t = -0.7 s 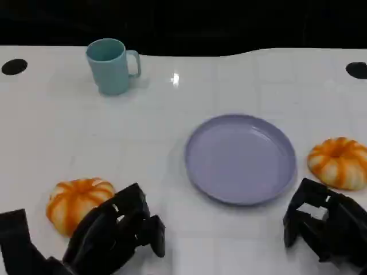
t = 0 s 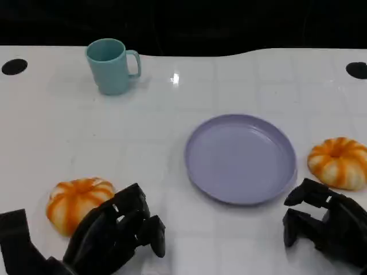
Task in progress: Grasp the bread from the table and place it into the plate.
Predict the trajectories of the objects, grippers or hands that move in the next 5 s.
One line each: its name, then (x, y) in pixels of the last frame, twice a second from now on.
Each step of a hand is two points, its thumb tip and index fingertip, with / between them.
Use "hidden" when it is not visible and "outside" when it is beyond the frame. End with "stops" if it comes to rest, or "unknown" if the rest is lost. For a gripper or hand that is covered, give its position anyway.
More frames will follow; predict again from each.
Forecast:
orange striped bread roll: (81, 207) (81, 207) (81, 207) (81, 207) (81, 207) (81, 207) (82, 207) (83, 205) (85, 203) (84, 196) (86, 185)
left black robot hand: (161, 255)/(146, 222) (160, 254)/(145, 221) (151, 252)/(142, 214) (129, 251)/(136, 199) (107, 249)/(129, 183) (90, 245)/(120, 174) (82, 240)/(109, 177) (79, 234)/(106, 179) (79, 228)/(108, 182) (85, 218)/(104, 181) (92, 210)/(102, 176)

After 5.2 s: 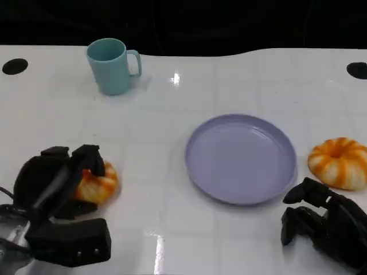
orange striped bread roll: (87, 180) (130, 144) (183, 126) (226, 134) (227, 132) (226, 156) (227, 159) stops
left black robot hand: (94, 207)/(102, 174) (134, 169)/(141, 136) (183, 151)/(194, 119) (222, 159)/(237, 129) (225, 155)/(242, 126) (220, 160)/(255, 125) (218, 149)/(256, 100) (205, 147)/(230, 106) (185, 180)/(188, 147) (162, 227)/(150, 189) (145, 251)/(128, 207)
right black robot hand: (285, 243)/(285, 201) (285, 242)/(284, 199) (287, 246)/(282, 203) (288, 250)/(283, 207) (288, 251)/(282, 207) (288, 251)/(280, 206) (288, 252)/(281, 206) (288, 252)/(281, 205) (287, 254)/(279, 208) (286, 256)/(278, 210) (286, 257)/(279, 213)

